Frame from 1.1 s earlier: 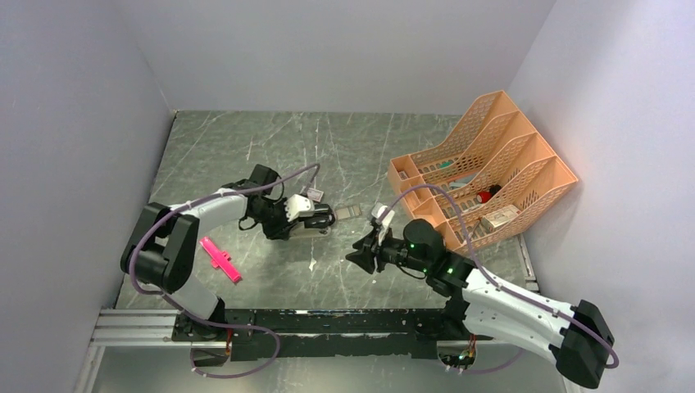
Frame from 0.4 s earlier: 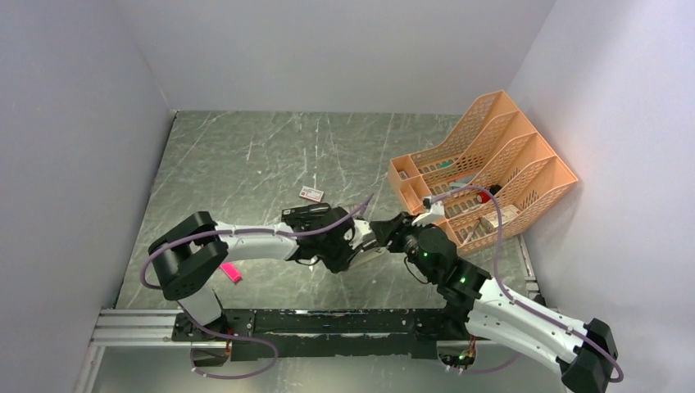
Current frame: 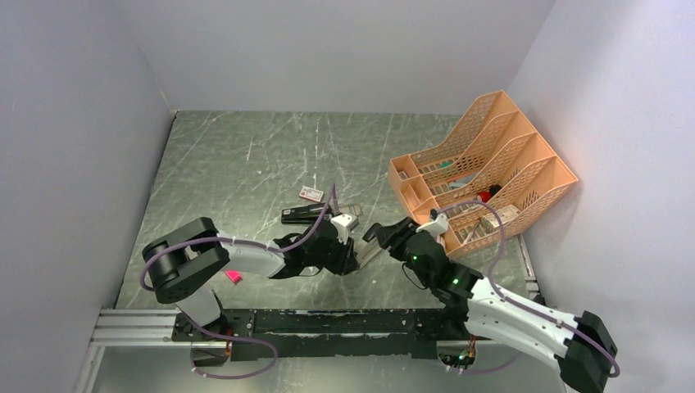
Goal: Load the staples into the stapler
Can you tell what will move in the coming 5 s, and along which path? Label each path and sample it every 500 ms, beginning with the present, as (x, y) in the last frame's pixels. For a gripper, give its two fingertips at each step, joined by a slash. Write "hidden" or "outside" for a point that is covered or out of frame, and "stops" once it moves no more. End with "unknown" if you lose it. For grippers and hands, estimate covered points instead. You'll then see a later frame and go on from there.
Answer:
black stapler: (307, 215) (307, 215) (307, 215) (307, 215) (307, 215) (307, 215) (307, 215) (307, 215) (308, 215) (313, 225) (313, 236)
robot's left gripper: (353, 263)/(359, 267) (354, 264)/(360, 267) (355, 264)/(361, 268) (356, 262)/(361, 266) (345, 249)/(357, 259) (318, 205)/(336, 227) (288, 178)/(296, 201) (298, 196)/(300, 216) (299, 212)/(299, 218) (308, 228)/(312, 233) (301, 247)/(307, 248)
robot's right gripper: (377, 228)/(387, 234) (367, 233)/(379, 244) (367, 234)/(374, 242) (366, 228)/(380, 244) (393, 226)/(406, 243) (391, 224)/(411, 236) (370, 233)/(392, 234) (369, 233)/(390, 232) (369, 232)/(390, 232) (373, 224)/(394, 230) (346, 212)/(362, 218)

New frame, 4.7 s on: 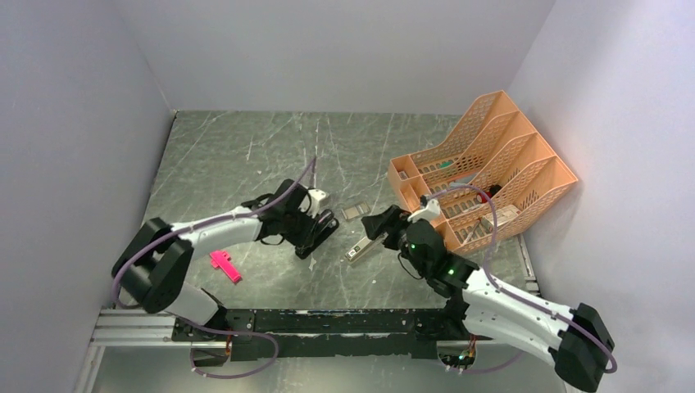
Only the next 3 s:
black stapler: (317, 233) (310, 239) (309, 239) (309, 239) (312, 236) (318, 227) (324, 219)
robot's left gripper: (307, 239)/(312, 242) (302, 247)/(308, 248) (305, 247)/(311, 247) (305, 247)/(311, 247) (299, 243)/(306, 243) (311, 222)/(317, 225) (309, 219)/(328, 230)
robot's right gripper: (365, 217)/(385, 224) (324, 212)/(339, 218) (306, 224)/(320, 231) (303, 229)/(311, 232) (306, 220)/(323, 227) (355, 206)/(375, 213) (373, 202)/(400, 210)

